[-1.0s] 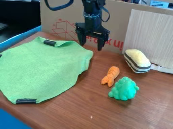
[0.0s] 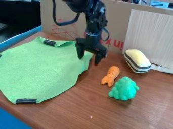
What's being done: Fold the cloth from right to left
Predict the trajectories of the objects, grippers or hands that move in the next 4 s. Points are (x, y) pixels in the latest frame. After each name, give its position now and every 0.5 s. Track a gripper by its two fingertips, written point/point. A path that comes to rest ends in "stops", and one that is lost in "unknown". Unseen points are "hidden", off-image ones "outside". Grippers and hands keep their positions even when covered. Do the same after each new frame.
green cloth: (42, 68) (40, 68) (37, 68) (34, 68) (30, 68) (24, 66) (20, 64) (17, 64) (16, 66)
black robot gripper: (80, 59)/(96, 65) (73, 59)/(86, 64) (62, 56)/(72, 60) (52, 53)/(57, 55) (34, 52)/(37, 53) (15, 55)/(18, 56) (2, 49)/(5, 50) (0, 48)/(1, 50) (0, 47)/(4, 51)

